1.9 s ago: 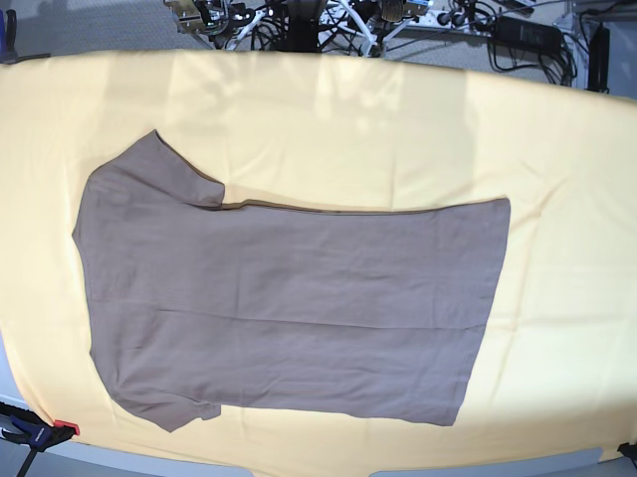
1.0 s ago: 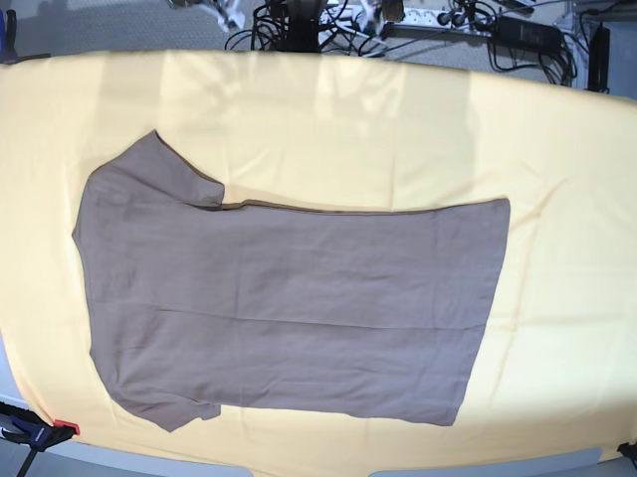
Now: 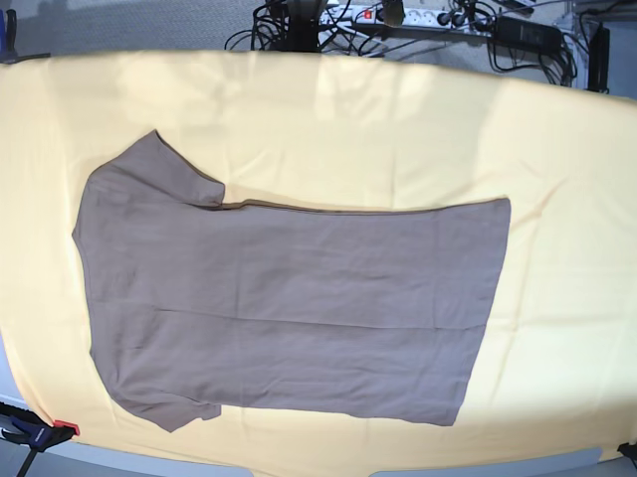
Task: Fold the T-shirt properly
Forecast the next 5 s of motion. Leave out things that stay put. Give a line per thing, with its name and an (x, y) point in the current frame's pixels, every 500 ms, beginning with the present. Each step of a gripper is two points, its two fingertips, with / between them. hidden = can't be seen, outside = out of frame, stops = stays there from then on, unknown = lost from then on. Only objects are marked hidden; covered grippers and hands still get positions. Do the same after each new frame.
grey-brown T-shirt: (275, 297) (275, 297) (275, 297) (275, 297) (275, 297) (275, 298) (275, 299) (275, 300) (274, 273) (273, 246) (273, 220)
robot's left gripper: outside (450, 44)/(450, 43) (478, 164)/(478, 164) (526, 227)/(510, 191) (490, 244)/(483, 208) (475, 238)/(475, 235) (477, 241)/(477, 238) (477, 241)/(477, 238) (488, 254)/(487, 251) (499, 211)/(499, 208) (500, 138)/(501, 135)
robot's right gripper: outside (152, 26)/(150, 27) (149, 139)/(148, 140) (160, 144)/(142, 163) (167, 135)/(142, 161) (153, 129)/(131, 153) (172, 134)/(149, 161) (165, 152)/(144, 173) (127, 184)/(125, 186) (121, 122)/(119, 124) (118, 62)/(116, 65)

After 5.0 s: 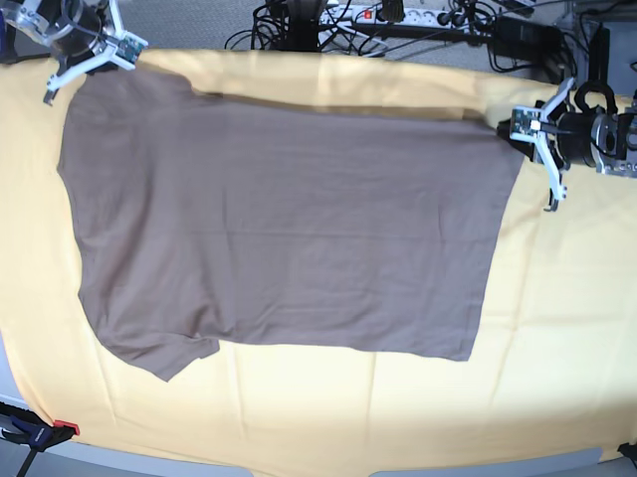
grey-brown T-shirt: (273, 220) (274, 205) (275, 191) (269, 207) (267, 213) (267, 217) stops
robot's left gripper: (500, 138)/(501, 135) (504, 97)/(505, 93) (509, 76)/(510, 73) (483, 147)/(483, 144) (476, 190)/(476, 187) (485, 218)/(484, 215) (491, 173)/(492, 154) (500, 167)/(502, 149) (500, 177)/(500, 158) (502, 179)/(505, 144) (483, 182)/(484, 146)
robot's right gripper: (118, 62)/(116, 65) (96, 29)/(94, 32) (92, 53)/(90, 56) (104, 128)/(101, 131) (87, 170)/(84, 172) (94, 185)/(87, 192) (120, 134)/(101, 163) (101, 106)/(84, 133) (89, 125)/(87, 129) stops

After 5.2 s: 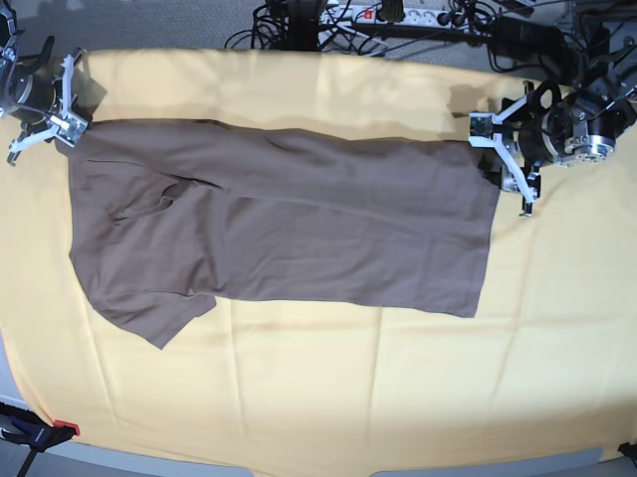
grey-brown T-shirt: (268, 221) (268, 221) (268, 220) (267, 216) (269, 196) (271, 175) (266, 160) (271, 155) stops
robot's left gripper: (483, 181)/(485, 148) (481, 173)/(482, 163) (490, 182)/(491, 169) (490, 183)/(490, 179) (505, 163)/(505, 160) (507, 116)/(508, 113) (508, 112)/(509, 109) (512, 99)/(513, 95) (530, 128)/(536, 96) (528, 213)/(519, 182) (541, 255)/(526, 246)
robot's right gripper: (85, 127)/(83, 130) (85, 127)/(83, 130) (83, 126)/(81, 129) (83, 126)/(81, 128) (65, 118)/(64, 121) (65, 88)/(64, 90) (63, 63)/(62, 65) (70, 53)/(61, 70) (77, 60)/(63, 91) (38, 124)/(19, 154) (47, 125)/(26, 154)

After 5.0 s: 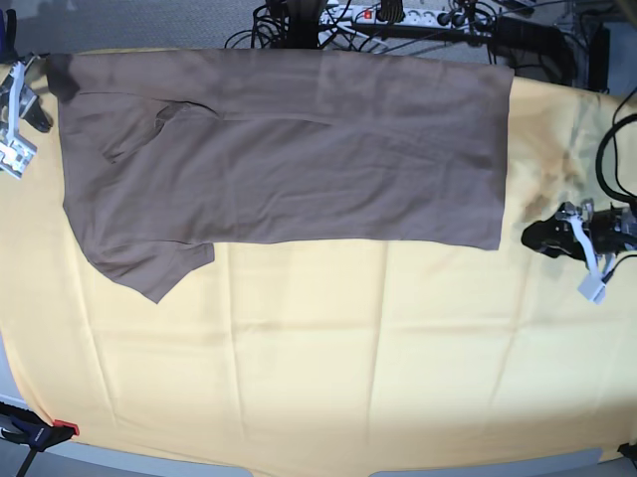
grey-brown T-shirt: (274, 152) (274, 152) (274, 152) (276, 153) (276, 153) (276, 153) (276, 153) (287, 202) (281, 227) (277, 248) (274, 240)
robot's left gripper: (541, 255)/(526, 246) (498, 243)/(484, 238) (467, 228)/(466, 228) (469, 237)/(468, 236) (469, 237)/(468, 237) (469, 237)/(468, 237) (469, 237)/(468, 237) (489, 290)/(489, 290) (465, 329)/(464, 328) (458, 340)/(457, 340) (449, 301)/(449, 300)
robot's right gripper: (47, 125)/(26, 154) (50, 127)/(29, 156) (58, 133)/(37, 162) (49, 218)/(21, 231) (85, 269)/(65, 268) (113, 274)/(98, 268) (108, 269)/(106, 269) (97, 308)/(95, 308) (105, 325)/(102, 326) (103, 356)/(100, 356) (106, 319)/(103, 319)

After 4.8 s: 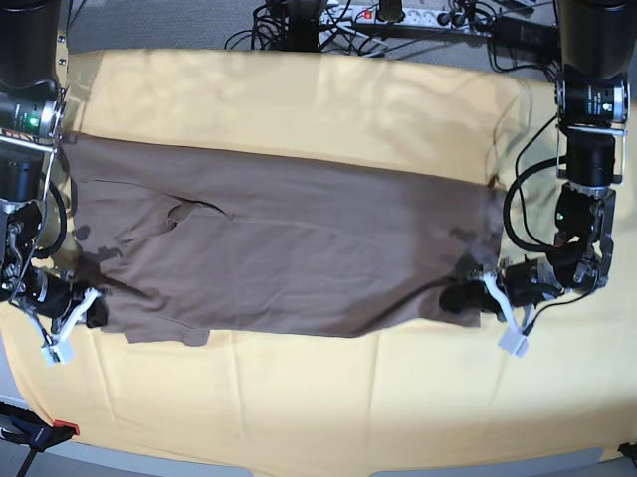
grey-brown T-shirt: (276, 243) (271, 236) (272, 234) (273, 232) (270, 223) (267, 216) (265, 213) (265, 213) stops
robot's left gripper: (448, 313)/(447, 313) (465, 299)/(465, 298) (461, 291)/(460, 291) (479, 310)/(479, 309) (492, 299)/(491, 299) (481, 254)/(480, 254) (473, 233)/(461, 221) (470, 232)/(456, 221) (471, 232)/(457, 221) (471, 234)/(457, 224) (471, 237)/(457, 227)
robot's right gripper: (108, 333)/(105, 334) (84, 314)/(82, 314) (87, 308)/(84, 308) (87, 311)/(84, 311) (89, 307)/(86, 307) (96, 287)/(94, 287) (91, 299)/(69, 298) (137, 309)/(112, 310) (162, 288)/(139, 289) (156, 295)/(154, 295) (159, 248)/(157, 249)

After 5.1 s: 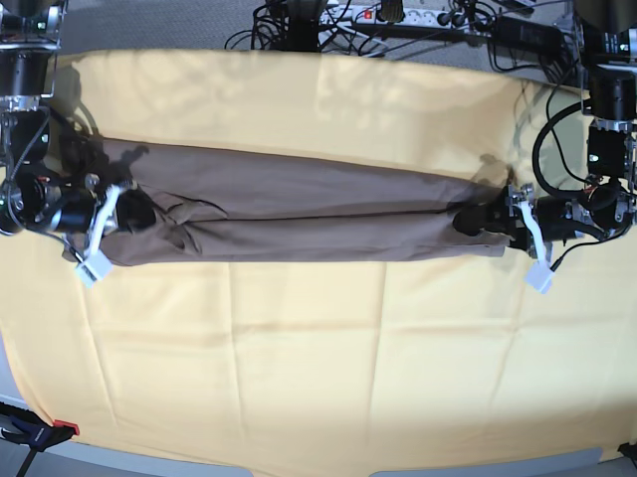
grey-brown T-shirt: (267, 208) (267, 207) (267, 208) (267, 208) (267, 208) (267, 208) (267, 208) (266, 208) (261, 208) (240, 207) (219, 207)
robot's left gripper: (471, 239)/(458, 228) (481, 257)/(467, 246) (525, 302)/(510, 291) (587, 275)/(574, 272) (541, 240)/(526, 239) (520, 227)/(502, 229) (475, 224)/(457, 222) (486, 228)/(484, 228) (475, 246)/(474, 246) (384, 246)/(383, 245) (324, 255)/(322, 254)
robot's right gripper: (158, 229)/(157, 231) (132, 196)/(131, 198) (135, 209)/(120, 224) (125, 228)/(124, 229) (136, 206)/(135, 206) (139, 205)/(138, 205) stops

